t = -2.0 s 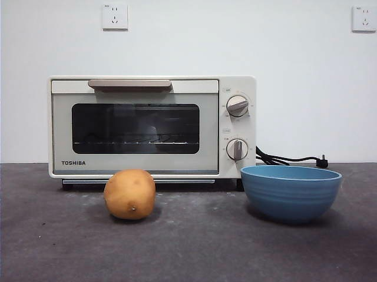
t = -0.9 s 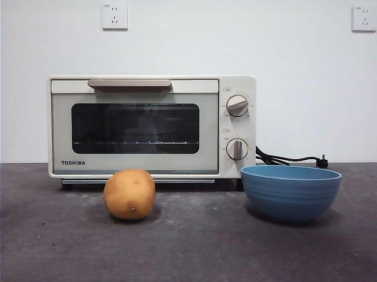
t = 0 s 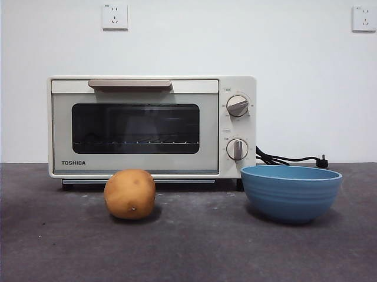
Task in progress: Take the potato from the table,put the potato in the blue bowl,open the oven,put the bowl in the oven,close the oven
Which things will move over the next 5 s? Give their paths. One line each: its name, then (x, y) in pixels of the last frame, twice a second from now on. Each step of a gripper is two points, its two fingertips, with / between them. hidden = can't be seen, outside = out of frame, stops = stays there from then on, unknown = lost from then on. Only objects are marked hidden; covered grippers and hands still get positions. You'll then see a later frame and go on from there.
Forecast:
potato: (130, 194) (130, 194) (130, 194) (130, 194) (130, 194) (130, 194) (134, 190) (183, 88) (275, 139) (282, 185) (285, 187)
right gripper: outside outside outside (227, 0)/(268, 8) (124, 23)/(184, 79) (92, 157)/(158, 166) (109, 187)/(159, 185) (160, 81)/(208, 86) (250, 136)/(299, 130) (256, 186)/(300, 185) (255, 146)/(300, 151)

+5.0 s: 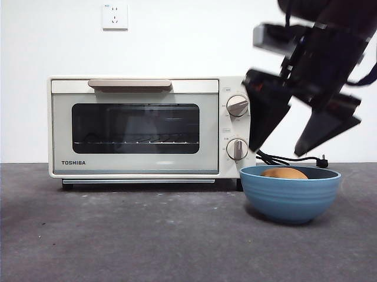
potato: (285, 187) (285, 187) (285, 187) (285, 187) (285, 187) (285, 187) (285, 187) (286, 180) (235, 121) (164, 109) (160, 119)
blue bowl: (290, 194) (290, 194) (290, 194) (290, 194) (290, 194) (290, 194) (290, 194) (293, 187) (239, 128) (163, 115) (159, 123)
oven door with window and handle: (135, 126) (135, 126) (135, 126) (134, 127) (119, 160) (117, 187) stops
left gripper: outside (63, 10)/(65, 7) (112, 69)/(114, 66) (123, 81)/(126, 78) (108, 109)/(111, 106) (103, 80)/(107, 78) outside outside outside outside outside
right gripper: (253, 151)/(297, 155) (305, 37)/(351, 58) (324, 14)/(371, 39) (323, 13)/(371, 38) (331, 20)/(376, 41) (336, 60)/(370, 76) (317, 153)/(348, 162) (326, 179)/(339, 181) (280, 124)/(287, 124) (196, 115)/(202, 116) (190, 122)/(194, 124)

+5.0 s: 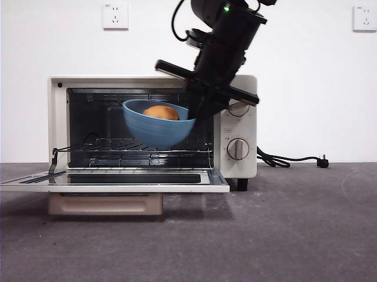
oven door with window and handle: (117, 187) (117, 187) (117, 187) (117, 187) (117, 187) (117, 187) (117, 187) (117, 187) (117, 184) (117, 166) (125, 132)
left gripper: outside outside outside outside outside (2, 86)/(5, 82) outside (7, 210)/(10, 206) (13, 208)/(16, 204) (24, 185)/(27, 181) (38, 134)/(41, 130)
right gripper: (190, 123)/(194, 125) (188, 116)/(202, 126) (183, 111)/(207, 126) (200, 83)/(227, 92) (231, 12)/(260, 28) outside outside outside outside outside outside

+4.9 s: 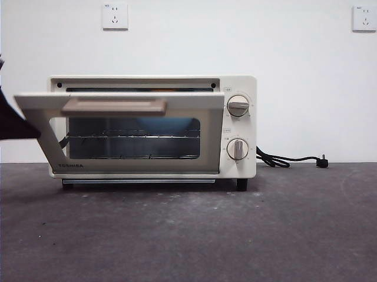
oven door with window and handle: (124, 133) (135, 126) stops
left gripper: (38, 137)/(41, 134) (42, 108)/(44, 104) (45, 70)/(47, 66) outside outside outside outside outside outside outside outside

